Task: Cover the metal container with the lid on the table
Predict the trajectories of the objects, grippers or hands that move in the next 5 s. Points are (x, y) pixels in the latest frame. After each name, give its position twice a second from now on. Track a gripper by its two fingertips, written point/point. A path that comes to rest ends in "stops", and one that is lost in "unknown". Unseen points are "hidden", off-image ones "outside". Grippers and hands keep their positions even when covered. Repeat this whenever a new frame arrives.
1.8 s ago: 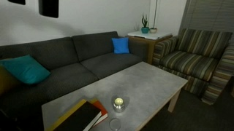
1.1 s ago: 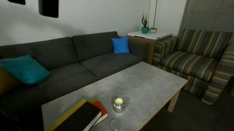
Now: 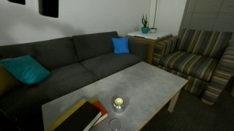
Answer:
gripper: (51, 14)/(19, 3) (51, 14)/(19, 3) (55, 10)/(22, 1) (90, 33)/(57, 24) (93, 79)/(67, 63) (96, 71)/(70, 56) (110, 86)/(88, 77) (104, 106)/(85, 95) (114, 101)/(96, 93) (113, 107)/(96, 99) (114, 109)/(97, 101)

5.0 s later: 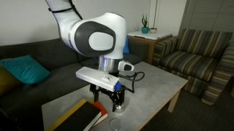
round metal lid: (115, 124) (115, 124) (115, 124) (115, 124) (115, 124) (115, 124) (115, 124) (115, 124) (115, 124) (118, 123) (120, 122)
gripper: (114, 109)/(97, 101) (121, 128)/(106, 116) (123, 129)/(110, 118) (122, 129)/(110, 117) (118, 130)/(108, 119) outside/(109, 122) outside/(108, 121) outside/(109, 121) outside/(110, 121) (118, 130)/(113, 121) (120, 129)/(115, 120)

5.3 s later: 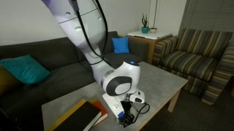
round metal lid: (121, 121) (121, 112) (118, 104) (116, 97) (113, 101) (116, 102) (120, 101) (122, 101) (123, 100) stops
gripper: (125, 126)/(119, 117) (126, 113)/(119, 106) (121, 104)/(113, 98) (120, 99)/(113, 95) (117, 103)/(110, 98) (119, 106)/(112, 100) (124, 104)/(117, 98) (131, 107)/(124, 101) (128, 103)/(121, 98) stops

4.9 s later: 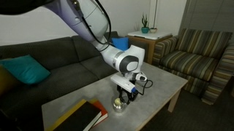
round metal lid: (124, 100) (124, 100) (122, 98) (120, 97) (118, 98) (118, 99) (119, 99) stops
gripper: (128, 104)/(121, 98) (128, 103)/(121, 98) (126, 102)/(119, 97) (123, 100)/(116, 95) (121, 102)/(114, 97) (122, 102)/(116, 97) stops

